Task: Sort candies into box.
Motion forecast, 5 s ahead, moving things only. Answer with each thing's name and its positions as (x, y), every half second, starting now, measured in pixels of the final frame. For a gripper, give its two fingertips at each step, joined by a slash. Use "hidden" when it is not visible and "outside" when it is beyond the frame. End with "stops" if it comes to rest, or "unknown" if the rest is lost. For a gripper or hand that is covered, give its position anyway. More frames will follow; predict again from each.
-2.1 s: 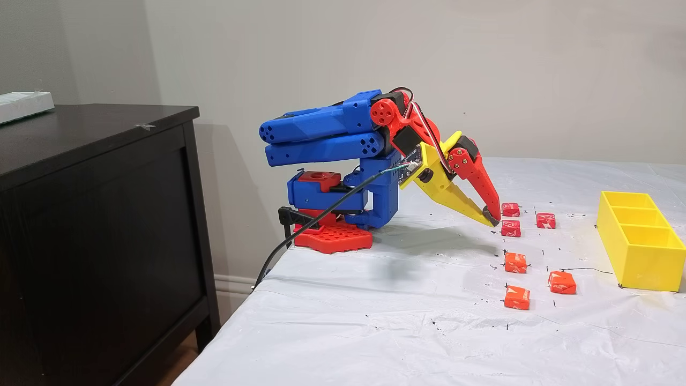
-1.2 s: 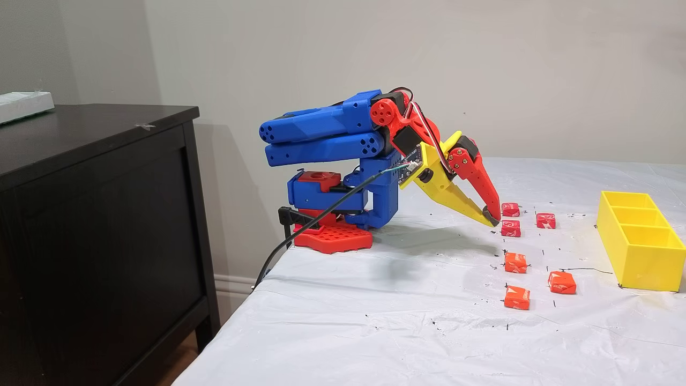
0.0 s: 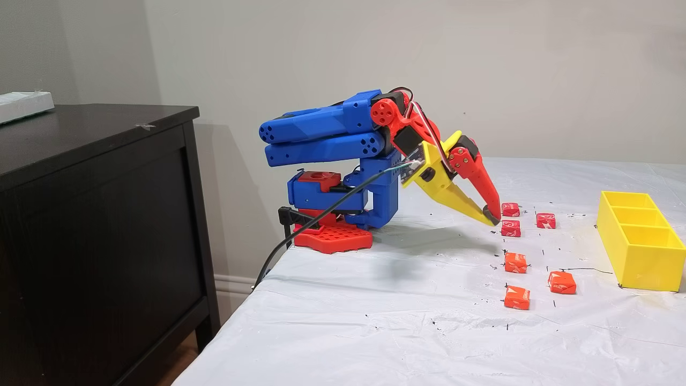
red wrapped candy: (510, 209) (510, 209) (510, 209) (510, 209) (510, 209) (510, 209) (510, 209) (510, 209) (509, 209) (507, 209) (545, 191)
yellow and red gripper: (493, 225)/(498, 223) (480, 222)/(486, 220) (485, 173)/(492, 169) (490, 179)/(497, 177) (490, 183)/(505, 181) (489, 185)/(529, 182) (489, 195)/(537, 192) (489, 208)/(539, 205) (491, 214)/(533, 211) (495, 214)/(519, 209) (535, 197)/(555, 191)

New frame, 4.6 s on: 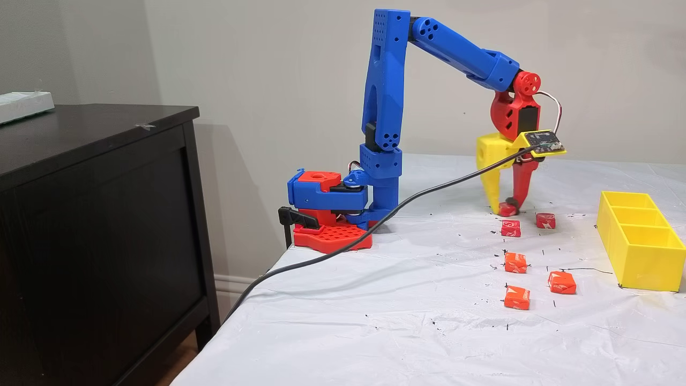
red wrapped candy: (507, 209) (559, 184) (611, 160) (626, 176) (627, 182) hidden hidden hidden hidden hidden hidden
yellow and red gripper: (496, 213)/(516, 209) (549, 191)/(570, 184) (602, 168)/(624, 159) (618, 184)/(640, 176) (616, 191)/(647, 181) (611, 193)/(655, 180) (591, 175)/(606, 171) (547, 183)/(556, 181) (534, 200)/(558, 198) (531, 219)/(571, 216) (531, 223)/(566, 221)

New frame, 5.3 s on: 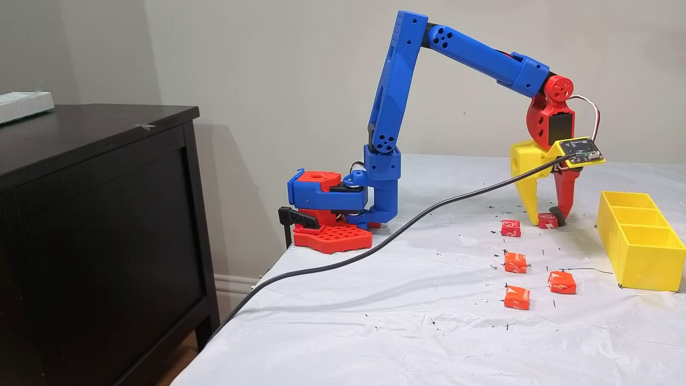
red wrapped candy: (548, 221) (544, 217) (610, 178) hidden hidden hidden hidden hidden hidden hidden hidden
yellow and red gripper: (536, 224)/(561, 223) (532, 221)/(554, 218) (598, 186)/(622, 178) (623, 180)/(657, 169) (621, 193)/(670, 182) (610, 204)/(666, 193) (564, 203)/(598, 196) (517, 202)/(530, 200) (499, 213)/(529, 212) (493, 223)/(537, 222) (491, 229)/(536, 228)

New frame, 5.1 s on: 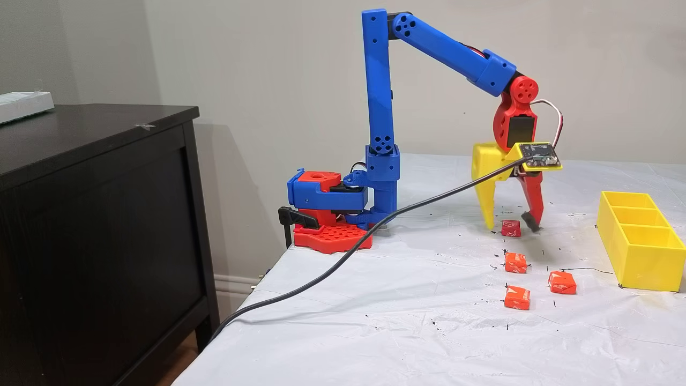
red wrapped candy: (511, 228) (511, 228) (516, 223) (552, 199) (607, 183) (636, 206) (640, 218) hidden hidden hidden hidden
yellow and red gripper: (491, 231)/(536, 229) (494, 232)/(537, 232) (503, 228)/(534, 228) (541, 207)/(563, 202) (595, 192)/(621, 184) (624, 215)/(650, 207) (627, 226)/(654, 218) (627, 226)/(685, 208) (623, 218)/(632, 214) (562, 228)/(585, 228) (502, 239)/(537, 241)

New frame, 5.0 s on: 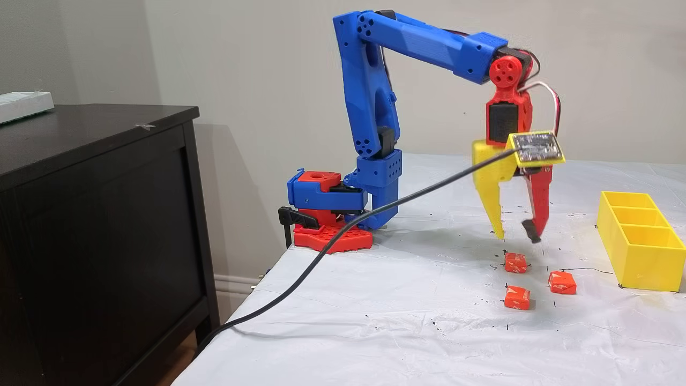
orange wrapped candy: (516, 263) (516, 263) (516, 263) (529, 249) (561, 214) (594, 180) (615, 173) (625, 180) (629, 186) hidden hidden
yellow and red gripper: (502, 239)/(537, 241) (501, 250)/(542, 252) (501, 261)/(548, 263) (514, 255)/(561, 254) (549, 221)/(585, 217) (583, 188)/(610, 180) (605, 182)/(630, 173) (616, 186)/(641, 177) (616, 188)/(647, 178) (611, 191)/(637, 184) (596, 196)/(613, 192)

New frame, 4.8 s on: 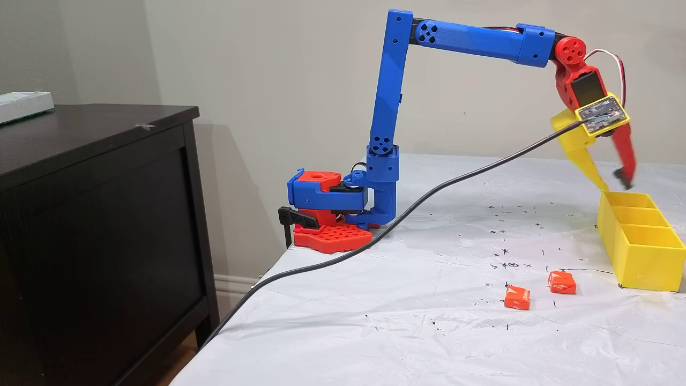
orange wrapped candy: (562, 283) (562, 283) (562, 283) (562, 283) (562, 283) (562, 283) (562, 283) (557, 283) (572, 248) (592, 205) (616, 197)
yellow and red gripper: (608, 192)/(629, 188) (579, 202)/(588, 198) (553, 224)/(563, 223) (539, 245)/(582, 245) (533, 265)/(599, 263) (531, 279)/(600, 277) (529, 285)/(593, 285) (538, 287)/(574, 287) (558, 254)/(586, 251) (580, 213)/(607, 205) (604, 206)/(630, 197)

